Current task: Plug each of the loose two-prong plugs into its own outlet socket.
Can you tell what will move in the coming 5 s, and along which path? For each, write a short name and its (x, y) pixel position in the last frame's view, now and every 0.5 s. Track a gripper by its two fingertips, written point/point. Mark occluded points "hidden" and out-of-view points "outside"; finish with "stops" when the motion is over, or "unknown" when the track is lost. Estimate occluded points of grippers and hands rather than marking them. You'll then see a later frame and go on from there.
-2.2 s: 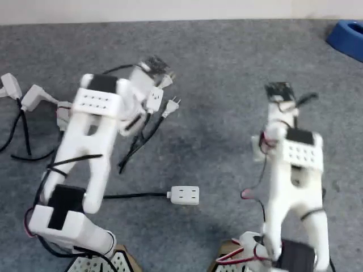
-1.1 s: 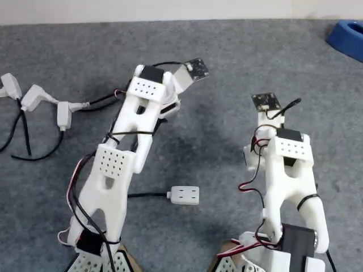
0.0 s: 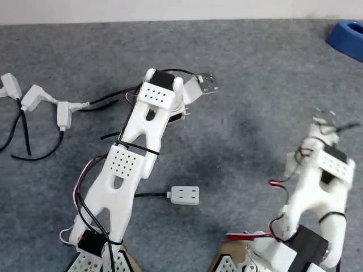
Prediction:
white two-prong plug with black cord: (172, 120) (227, 150) (237, 170) (239, 174) (239, 174) (239, 174) (239, 174) (239, 174) (237, 172) (238, 153) (245, 109)
left gripper: (174, 125)/(169, 114) (228, 156)/(228, 144) (236, 175)/(238, 161) (166, 120)/(152, 108) (100, 105)/(82, 93) (79, 108)/(61, 96) (76, 110)/(57, 98) (74, 112)/(55, 99) (71, 112)/(53, 100) (77, 107)/(58, 95) (96, 93)/(76, 84)
right gripper: (297, 170)/(318, 178) (309, 184)/(328, 194) (309, 185)/(328, 195) (267, 172)/(287, 169) (245, 180)/(248, 160) (239, 186)/(239, 164) (240, 184)/(241, 166) (241, 181)/(241, 166) (236, 177)/(238, 166) (235, 157)/(241, 150) (241, 109)/(251, 110)

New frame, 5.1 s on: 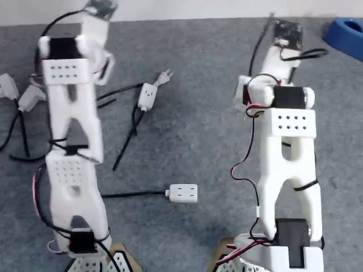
white two-prong plug with black cord: (247, 100) (233, 97) (201, 113) (175, 131) (167, 143) (160, 155) (167, 156) (176, 155) (191, 156) (212, 171) (222, 187)
left gripper: (100, 91)/(79, 82) (169, 118)/(135, 101) (152, 153)/(118, 134) (158, 160)/(123, 141) (159, 163)/(124, 140) (158, 164)/(125, 138) (159, 162)/(127, 136) (159, 162)/(128, 137) (154, 157)/(122, 138) (149, 151)/(118, 136) (145, 147)/(114, 134)
right gripper: (242, 100)/(253, 102) (229, 95)/(239, 101) (196, 112)/(208, 115) (169, 131)/(181, 131) (161, 143)/(173, 143) (154, 156)/(166, 155) (162, 157)/(174, 156) (170, 157)/(182, 155) (186, 158)/(197, 154) (208, 175)/(216, 167) (220, 193)/(223, 181)

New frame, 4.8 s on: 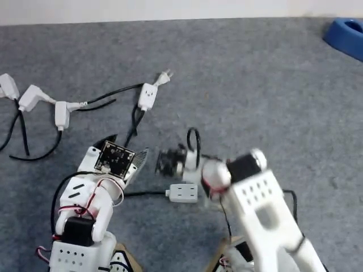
white two-prong plug with black cord: (224, 185) (218, 190) (203, 190) (186, 184) (186, 184) (187, 184) (182, 186) (193, 181) (208, 174) (208, 172) (223, 184)
white outlet socket with black cord: (181, 193) (181, 193) (181, 193) hidden hidden hidden (179, 194) (194, 188) (211, 182) (216, 183) (234, 196)
left gripper: (148, 148)/(117, 134) (140, 145)/(109, 133) (135, 144)/(103, 133) (135, 144)/(103, 134) (135, 143)/(103, 134) (131, 143)/(99, 133) (110, 135)/(75, 133) (103, 133)/(67, 133) stops
right gripper: (222, 190)/(226, 179) (217, 196)/(219, 185) (204, 195)/(203, 184) (188, 189)/(185, 178) (188, 189)/(184, 178) (189, 189)/(185, 178) (184, 192)/(180, 180) (194, 187)/(193, 176) (206, 180)/(209, 169) (204, 177)/(211, 168) (219, 189)/(227, 180)

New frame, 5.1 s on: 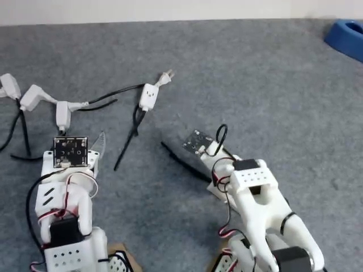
white two-prong plug with black cord: (227, 187) (234, 143) (248, 143) (234, 142) (229, 162) stops
left gripper: (103, 132)/(67, 132) (106, 130)/(70, 131) (128, 147)/(91, 138) (120, 169)/(88, 156) (120, 169)/(88, 156) (161, 172)/(143, 153) (201, 176)/(199, 151) (233, 206)/(243, 184) (236, 206)/(247, 190) (237, 201)/(246, 185) (234, 187)/(240, 170)
right gripper: (223, 192)/(231, 182) (229, 146)/(239, 141) (243, 144)/(255, 142) (228, 142)/(240, 141) (223, 162)/(238, 159) outside outside outside outside outside outside

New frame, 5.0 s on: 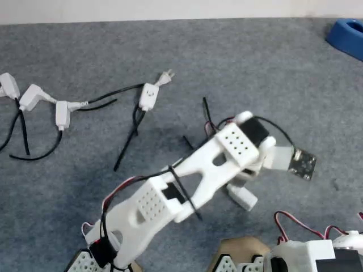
white outlet socket with black cord: (242, 196) (243, 196) (241, 197) (241, 198) (243, 199) (243, 201) (240, 207) (237, 214) stops
left gripper: (234, 187)/(240, 170) (235, 181)/(241, 168) (234, 189)/(240, 173) (236, 196)/(241, 179) (242, 196)/(245, 178) (244, 196)/(246, 177) (240, 195)/(242, 174) (237, 193)/(238, 171) (238, 217)/(245, 194) (232, 222)/(243, 203) (231, 222)/(242, 207)

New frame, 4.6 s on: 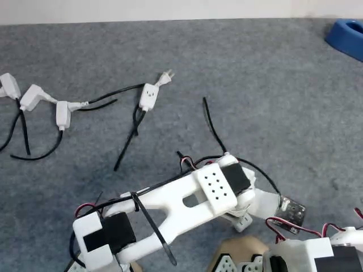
white outlet socket with black cord: (237, 215) (237, 215) (224, 198) (191, 171) (167, 173) (157, 184) (156, 181) (153, 172) (149, 166) (146, 163) (145, 162)
left gripper: (230, 222)/(242, 203) (231, 222)/(242, 208) (222, 205)/(227, 190) (192, 178)/(190, 163) (169, 181)/(165, 166) (159, 191)/(155, 176) (158, 189)/(154, 174) (151, 178)/(143, 163) (139, 171)/(126, 153) (135, 166)/(120, 148) (136, 164)/(120, 146)
right gripper: outside outside outside outside (322, 165)/(339, 175) (291, 154)/(309, 159) (250, 145)/(270, 143) (233, 150)/(252, 145) (227, 160)/(245, 154) (224, 164)/(240, 158) (224, 164)/(238, 159)

